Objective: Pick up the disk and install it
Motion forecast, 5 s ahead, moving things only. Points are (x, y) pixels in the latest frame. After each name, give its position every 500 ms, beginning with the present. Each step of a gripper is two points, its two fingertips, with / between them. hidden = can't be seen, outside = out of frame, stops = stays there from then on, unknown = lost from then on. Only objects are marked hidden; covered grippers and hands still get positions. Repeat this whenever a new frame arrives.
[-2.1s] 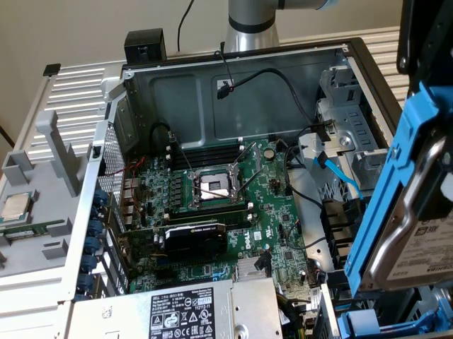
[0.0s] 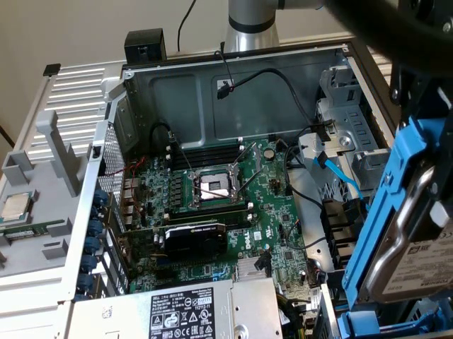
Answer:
hard disk in blue caddy: (427, 220) (422, 216) (419, 212) (415, 210) (414, 210) (413, 209) (412, 210) (408, 213) (406, 215) (404, 217) (402, 219)
black two-finger gripper: (418, 222)/(423, 239) (411, 217)/(417, 234) (406, 211)/(412, 228) (402, 206)/(408, 224) (401, 205)/(406, 223) (400, 204)/(405, 222) (397, 204)/(403, 222) (392, 209)/(398, 226) (390, 212)/(396, 229) (388, 214)/(394, 231) (387, 215)/(392, 233)

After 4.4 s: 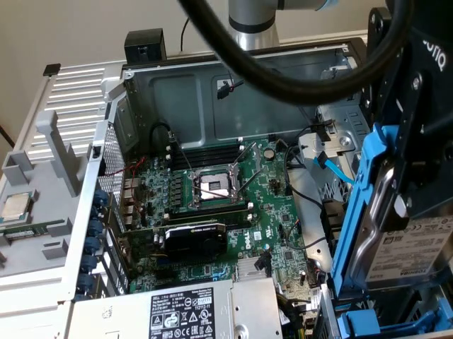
hard disk in blue caddy: (404, 217) (403, 219) (401, 220) (399, 222) (398, 224) (397, 226) stops
black two-finger gripper: (389, 213)/(394, 231) (387, 215)/(393, 232) (386, 216)/(391, 234) (384, 218)/(389, 236) (382, 221)/(388, 238) (381, 223)/(387, 240) stops

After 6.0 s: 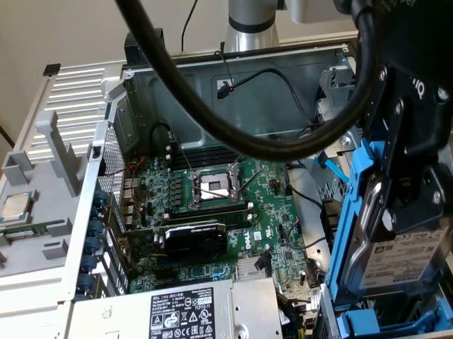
hard disk in blue caddy: (394, 228) (395, 229) (395, 230) (396, 232) (396, 232) (397, 233) (399, 233) stops
black two-finger gripper: (379, 224)/(384, 242) (379, 226)/(385, 243) (380, 228)/(385, 245) (380, 230)/(386, 247) (381, 230)/(386, 248) (382, 230)/(388, 248) (384, 230)/(390, 248) stops

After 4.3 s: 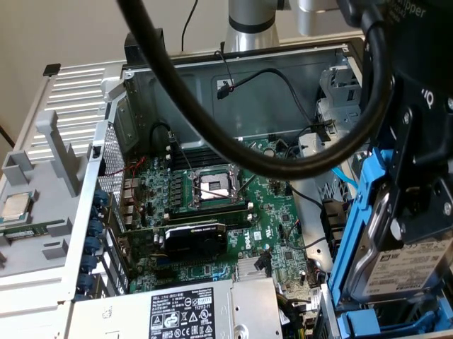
hard disk in blue caddy: (402, 234) (402, 234) (402, 234) (402, 234) (402, 234) (402, 234) (402, 234) (402, 234) (403, 234) (401, 239) (399, 247)
black two-finger gripper: (386, 232)/(392, 249) (386, 232)/(392, 249) (386, 231)/(392, 249) (386, 231)/(392, 249) (386, 232)/(392, 249) (386, 232)/(392, 249) (386, 232)/(392, 249) (387, 232)/(392, 249) (388, 231)/(393, 249) (386, 227)/(393, 249) (384, 220)/(392, 251)

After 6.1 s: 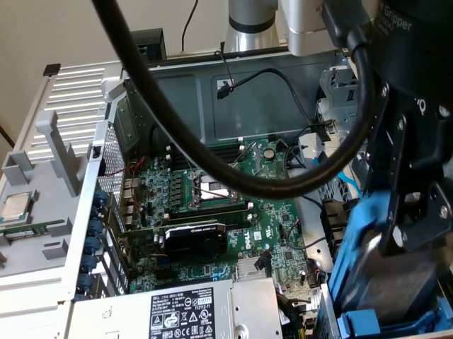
hard disk in blue caddy: (394, 264) (386, 279) (379, 293) stops
black two-finger gripper: (379, 205)/(391, 254) (376, 201)/(392, 259) (374, 196)/(394, 265) (378, 194)/(400, 262) (385, 191)/(407, 259) (394, 184)/(418, 255) (397, 181)/(422, 254) (397, 180)/(422, 254) (397, 180)/(422, 254) (399, 179)/(424, 253) (407, 176)/(433, 249)

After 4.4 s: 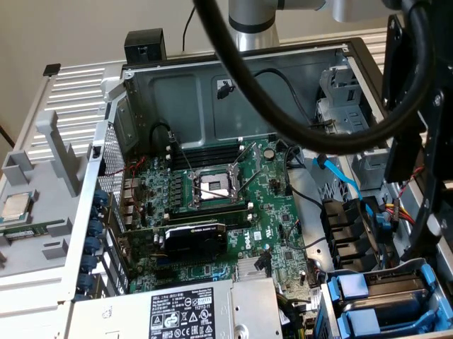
black two-finger gripper: (397, 180)/(422, 254) (405, 177)/(431, 250) (414, 173)/(440, 246) (422, 170)/(450, 242) (426, 169)/(452, 240) (428, 167)/(452, 239) (424, 159)/(450, 235) (424, 153)/(449, 234) (425, 149)/(449, 236) (427, 153)/(450, 239) (429, 158)/(451, 243)

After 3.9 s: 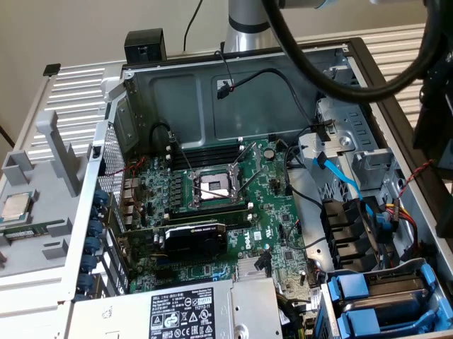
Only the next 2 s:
black two-finger gripper: (425, 148)/(449, 235) (427, 153)/(450, 239) (429, 157)/(451, 242) (431, 161)/(452, 245) (432, 164)/(452, 247)

